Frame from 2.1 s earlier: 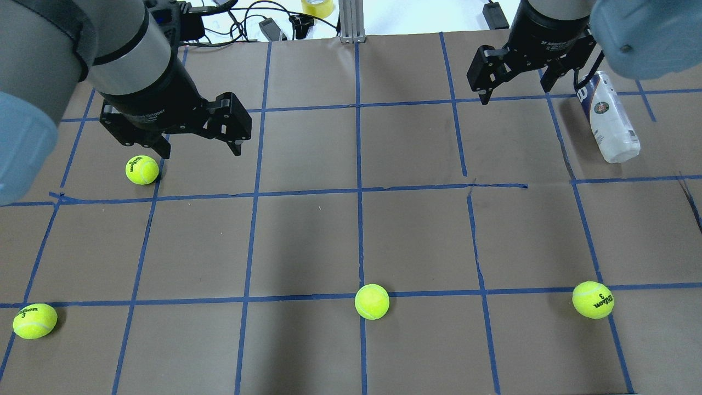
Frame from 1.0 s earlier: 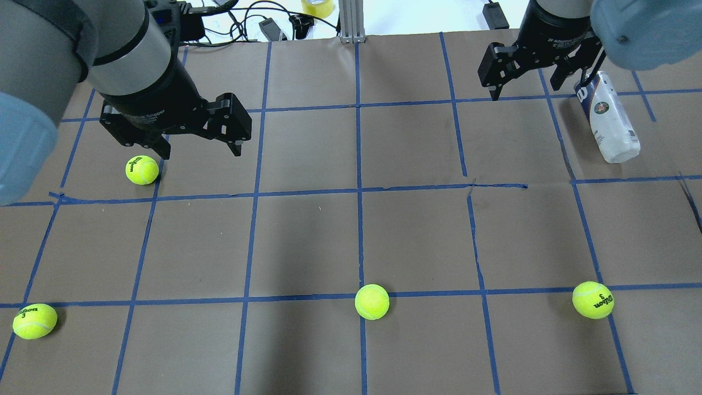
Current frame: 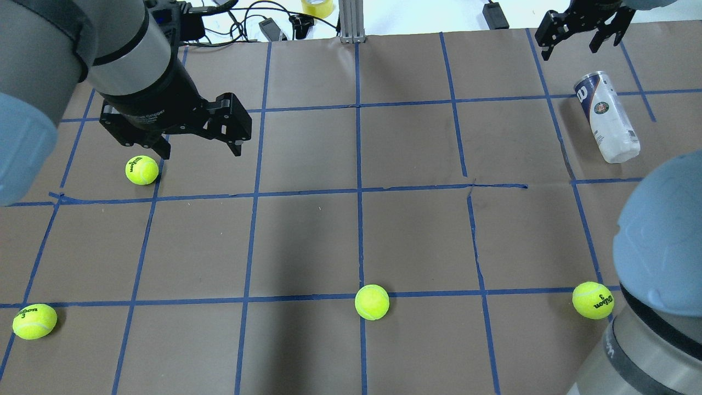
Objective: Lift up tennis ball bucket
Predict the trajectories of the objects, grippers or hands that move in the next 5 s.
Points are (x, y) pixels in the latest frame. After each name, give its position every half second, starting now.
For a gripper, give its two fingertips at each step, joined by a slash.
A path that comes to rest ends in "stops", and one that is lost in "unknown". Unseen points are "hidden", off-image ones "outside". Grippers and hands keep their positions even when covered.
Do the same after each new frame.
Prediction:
white and blue tennis ball can: (608, 116) (608, 116) (608, 116) (609, 116) (609, 111) (606, 97) (560, 91) (473, 117) (421, 137) (397, 147) (376, 149)
robot's right gripper: (546, 56)/(591, 49) (574, 71)/(614, 65) (582, 85)/(619, 78) (581, 94)/(616, 86) (584, 95)/(610, 88) (585, 74)/(610, 66) (528, 65)/(553, 55) (445, 91)/(470, 82) (387, 117)/(413, 108) (351, 134)/(367, 114) (339, 149)/(344, 125)

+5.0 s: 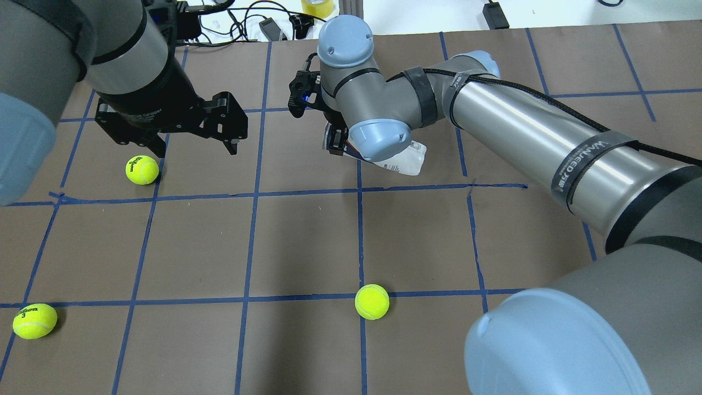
white and blue tennis ball can: (376, 149) (362, 150) (349, 158) (339, 161) (337, 163) stops
robot's left gripper: (167, 152)/(231, 148) (168, 151)/(233, 148) (168, 151)/(232, 148) (168, 151)/(232, 149) (168, 151)/(232, 149) (176, 146)/(238, 144) (202, 116)/(257, 114) (230, 131)/(276, 126) (258, 140)/(296, 133) (277, 152)/(309, 138) (286, 161)/(315, 147)
robot's right gripper: (340, 149)/(345, 125) (328, 159)/(327, 135) (319, 170)/(314, 147) (309, 173)/(304, 142) (323, 158)/(319, 122) (371, 114)/(372, 76) (411, 85)/(420, 45) (438, 77)/(463, 38) (461, 78)/(502, 46) (460, 91)/(510, 69) (460, 99)/(511, 80)

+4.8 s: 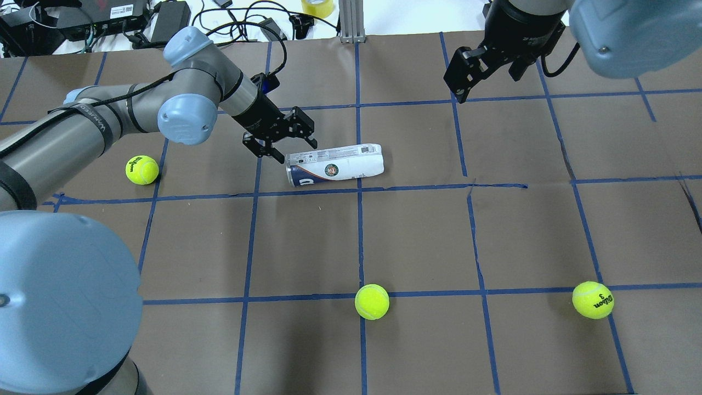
white and blue tennis ball can: (335, 165) (335, 165) (338, 163) (330, 156) (308, 137) (295, 116) (295, 125) (297, 131) (298, 131) (299, 128) (297, 124)
robot's left gripper: (284, 159)/(314, 145) (290, 163)/(317, 149) (302, 155)/(312, 150) (302, 140)/(305, 138) (294, 114)/(296, 113) (295, 91)/(297, 90) (303, 105)/(305, 105) (304, 107)/(307, 107) (307, 108)/(310, 108) (293, 106)/(317, 106) (279, 85)/(326, 83)
robot's right gripper: (460, 97)/(511, 78) (462, 100)/(513, 81) (462, 100)/(513, 81) (462, 100)/(513, 81) (463, 99)/(514, 80) (466, 99)/(518, 80) (469, 106)/(522, 88) stops

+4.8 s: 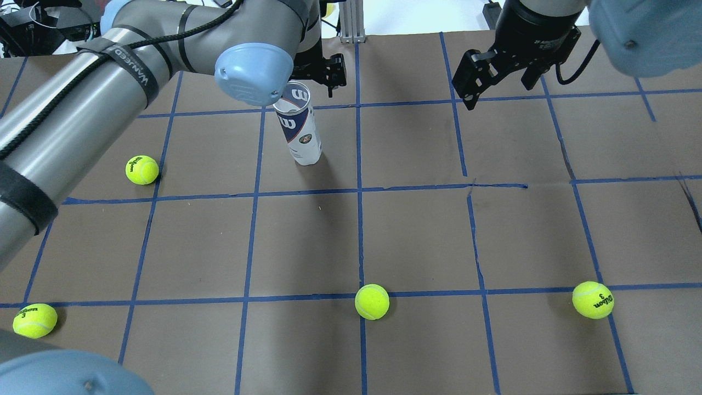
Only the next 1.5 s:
robot's left gripper: (282, 92)/(326, 91) (269, 77)/(321, 74) (226, 125)/(285, 122) (160, 133)/(221, 124)

